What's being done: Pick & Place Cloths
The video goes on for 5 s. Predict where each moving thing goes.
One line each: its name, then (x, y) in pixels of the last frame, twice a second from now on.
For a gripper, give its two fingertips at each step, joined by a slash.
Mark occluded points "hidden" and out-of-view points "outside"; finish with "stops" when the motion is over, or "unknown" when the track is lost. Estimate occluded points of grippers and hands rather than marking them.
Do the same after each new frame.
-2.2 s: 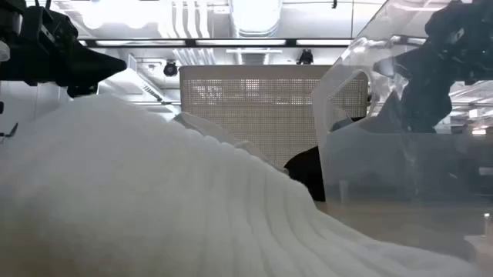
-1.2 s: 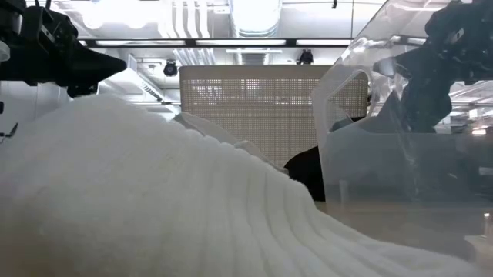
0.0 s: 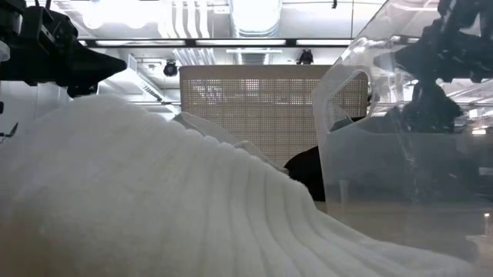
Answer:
black cloth: (411, 144) (411, 145) (408, 152) (408, 152) (408, 152) (408, 152) (408, 152) (408, 152) (408, 152) (411, 142) (421, 112)
robot's right gripper: (363, 59)/(363, 59) (362, 54)/(362, 54) (379, 26)/(379, 26) (400, 47)/(411, 56) (404, 91)/(433, 101) (397, 99)/(421, 106) (384, 107)/(409, 115) (385, 135)/(407, 138) (387, 155)/(398, 156) (383, 118)/(384, 118) (379, 41)/(379, 41)

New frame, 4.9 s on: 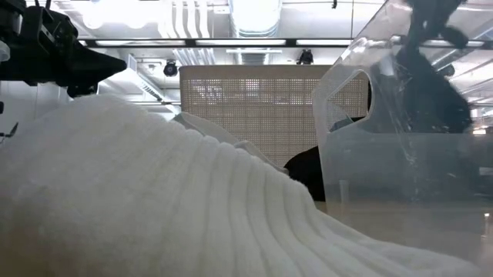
black cloth: (420, 119) (424, 81) (397, 69) (370, 65) (340, 72) (330, 88) (341, 110) (345, 125) stops
robot's right gripper: (381, 55)/(381, 56) (364, 1)/(365, 1) outside outside outside outside/(264, 7) (294, 6)/(306, 24) outside/(324, 9) (367, 28)/(378, 41) (382, 66)/(391, 77) (370, 93)/(377, 98)

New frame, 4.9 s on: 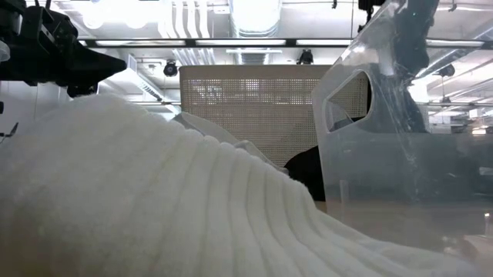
black cloth: (345, 125) (345, 124) (335, 100) (306, 104) (297, 136) (297, 144) stops
robot's right gripper: (370, 88)/(377, 94) (372, 91)/(372, 92) (331, 27)/(331, 28) (288, 31)/(288, 31) (282, 57)/(287, 61) (299, 27)/(310, 39) (350, 13)/(361, 31) (402, 15)/(406, 37) (401, 22)/(401, 48) (417, 44)/(413, 69) (390, 96)/(389, 115)

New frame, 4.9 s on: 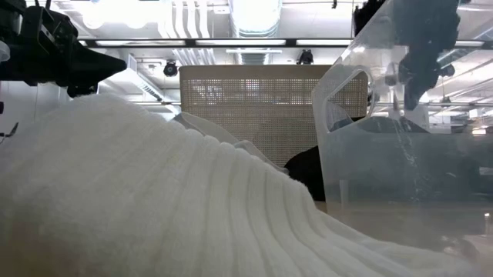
large black garment: (374, 162) (374, 163) (371, 160) (378, 97) (385, 35) (398, 35) (412, 35) (428, 55) (431, 96) (431, 132) (431, 146)
robot's right gripper: (395, 81)/(393, 102) (372, 142)/(378, 156) (381, 181)/(385, 184) (342, 97)/(343, 99) outside outside outside outside outside outside outside

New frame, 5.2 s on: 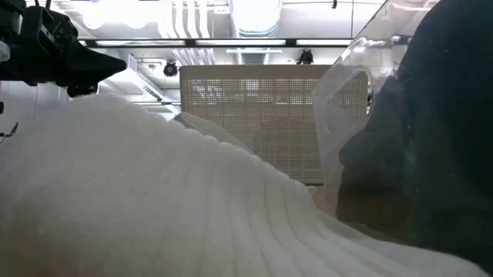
large black garment: (431, 146) (431, 146) (431, 146) (431, 146) (431, 146) (431, 146) (431, 146) (431, 146) (431, 146) (431, 153) (433, 158)
dark gray garment: hidden hidden hidden hidden hidden hidden hidden hidden (366, 19) (373, 41) (383, 56)

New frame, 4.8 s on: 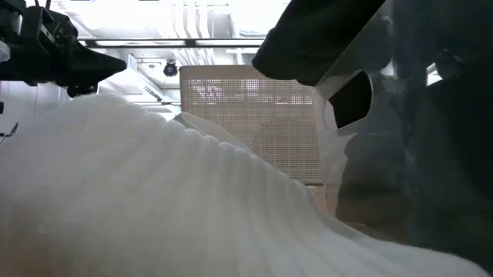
dark gray garment: (377, 54) (390, 60) stops
robot's right gripper: outside outside outside outside (392, 39)/(408, 54) (396, 84)/(417, 94) (390, 118)/(416, 124) (387, 131)/(394, 136) (383, 162)/(392, 164) (390, 161)/(396, 161) (380, 134)/(380, 134)

